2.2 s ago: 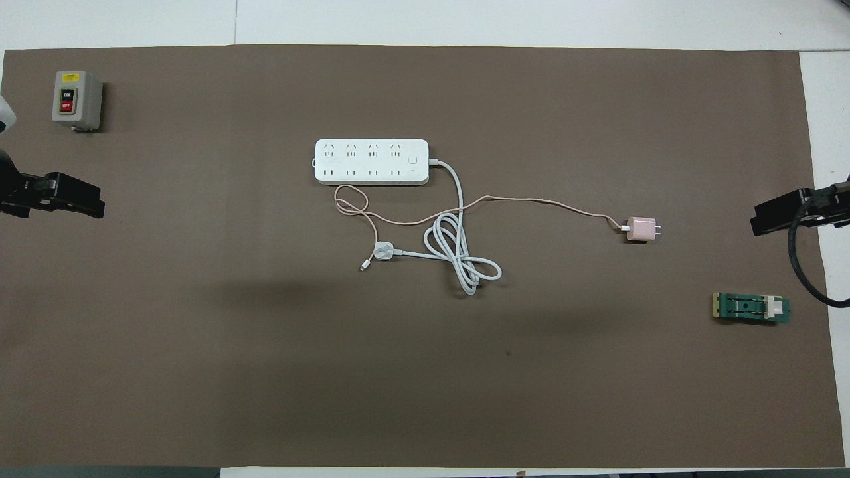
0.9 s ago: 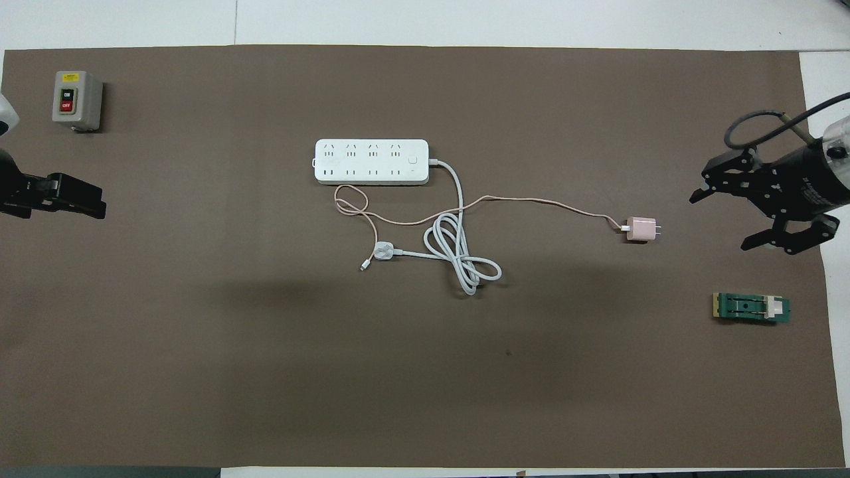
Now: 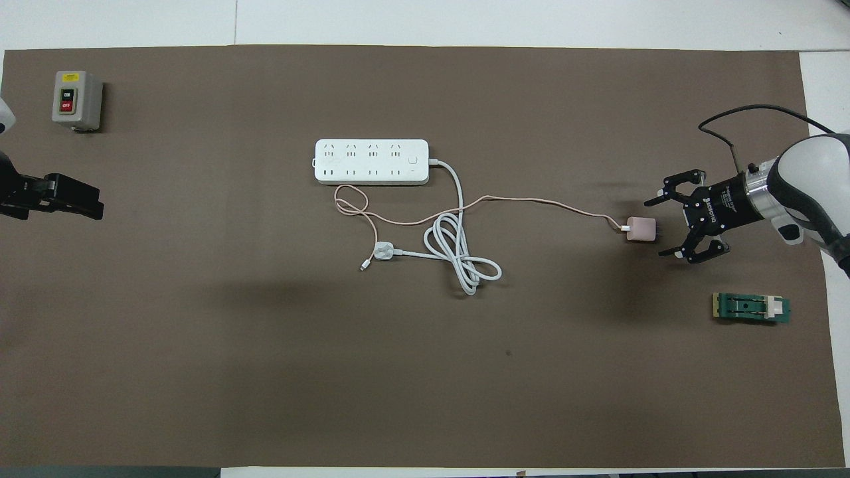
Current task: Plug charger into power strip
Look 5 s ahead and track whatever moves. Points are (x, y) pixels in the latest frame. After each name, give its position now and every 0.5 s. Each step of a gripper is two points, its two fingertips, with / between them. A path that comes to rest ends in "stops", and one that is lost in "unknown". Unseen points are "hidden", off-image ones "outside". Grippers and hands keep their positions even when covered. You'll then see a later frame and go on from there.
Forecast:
pink charger: (641, 230) (641, 230) (641, 230) (639, 235) (626, 231) (556, 191) (441, 184) (366, 207) (354, 220) stops
robot's left gripper: (95, 211)/(24, 212) (95, 211)/(24, 212) (105, 207)/(35, 209) (157, 210)/(102, 217) (195, 169)/(174, 193) (222, 146)/(220, 163) (273, 158)/(281, 173) (308, 189)/(322, 204) (340, 216)/(354, 226) (346, 219)/(358, 229) (359, 219)/(362, 222)
robot's right gripper: (661, 251)/(648, 206) (660, 253)/(648, 209) (657, 259)/(646, 215) (649, 249)/(644, 224) (638, 241)/(632, 219) (578, 200)/(572, 175) (450, 198)/(445, 169) (387, 221)/(381, 193) (374, 234)/(368, 206) stops

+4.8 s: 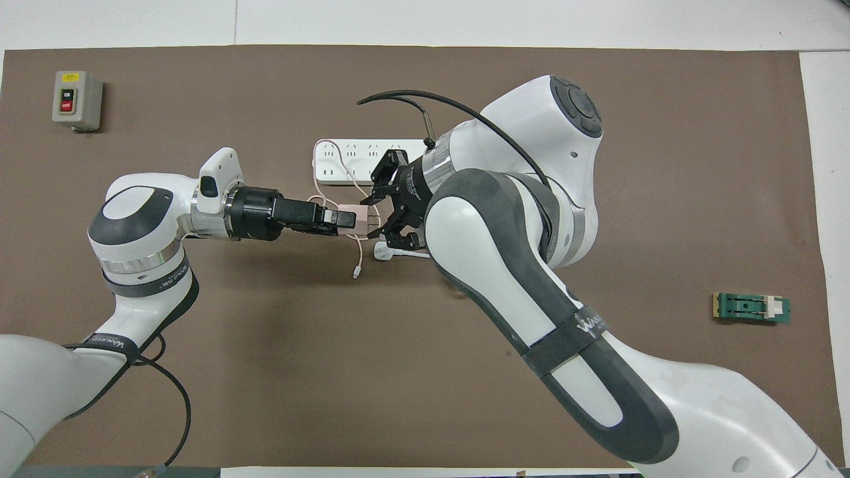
pink charger: (353, 220) (353, 216) (325, 207) (274, 185) (256, 164) (285, 154) hidden hidden hidden hidden hidden
robot's left gripper: (355, 218)/(362, 225) (358, 218)/(362, 222) (327, 218)/(327, 218) (276, 205)/(269, 199) (233, 182)/(223, 169) (280, 161)/(273, 146) (317, 165)/(313, 150) (315, 164)/(312, 149) (323, 172)/(321, 157) (320, 174)/(317, 158) (323, 179)/(320, 164)
robot's right gripper: (375, 232)/(368, 205) (374, 229)/(367, 201) (386, 225)/(375, 168) (462, 181)/(453, 120) (591, 172)/(560, 114) (716, 154)/(658, 124) (791, 150)/(719, 145) (814, 183)/(737, 184) (805, 210)/(731, 211) (819, 215)/(744, 216) (820, 219)/(745, 219)

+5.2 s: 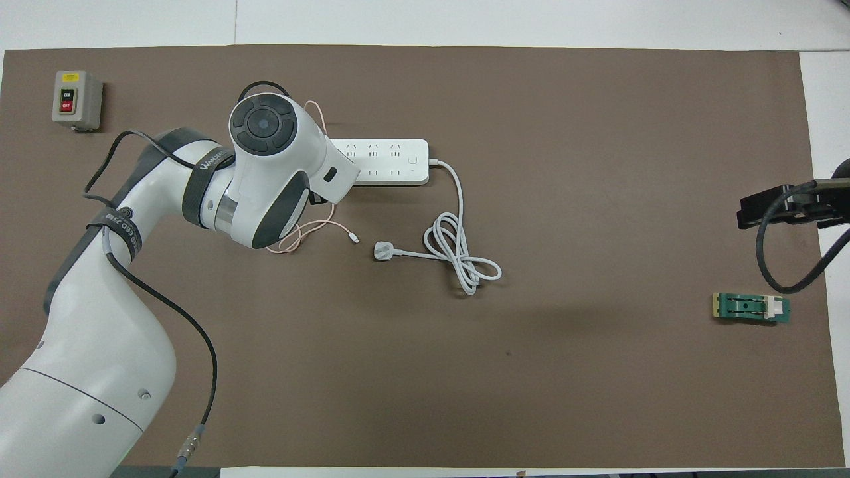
robot's left gripper: (323, 180)/(320, 164) (322, 181)/(320, 166) (322, 182)/(319, 167) (323, 179)/(319, 163) (322, 179)/(319, 163) (322, 177)/(320, 162) (322, 177)/(322, 162) (322, 177)/(323, 162) (322, 175)/(322, 154) (287, 157)/(277, 108) (211, 183)/(180, 134)

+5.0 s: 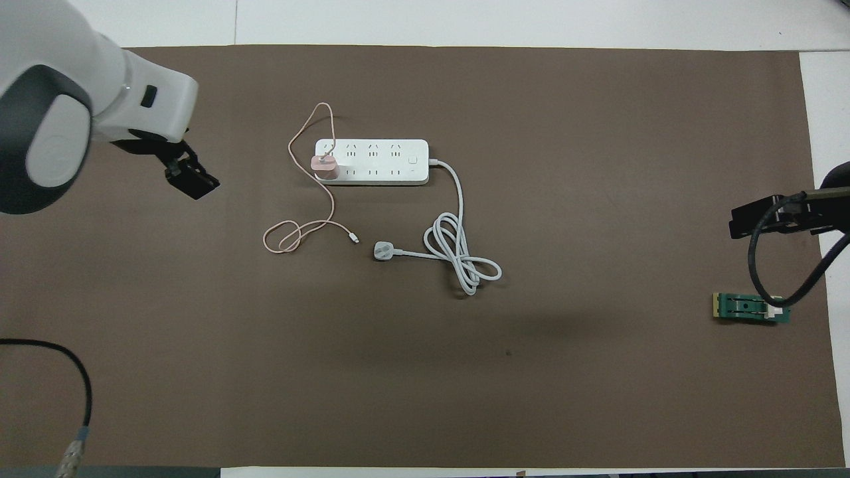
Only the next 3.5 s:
robot's left gripper: (211, 183)/(180, 134) (144, 225)/(79, 201) (88, 235)/(12, 232) (77, 212)/(1, 210) (89, 217)/(14, 216) (91, 220)/(17, 220) (96, 217)/(21, 217) (100, 218)/(26, 217)

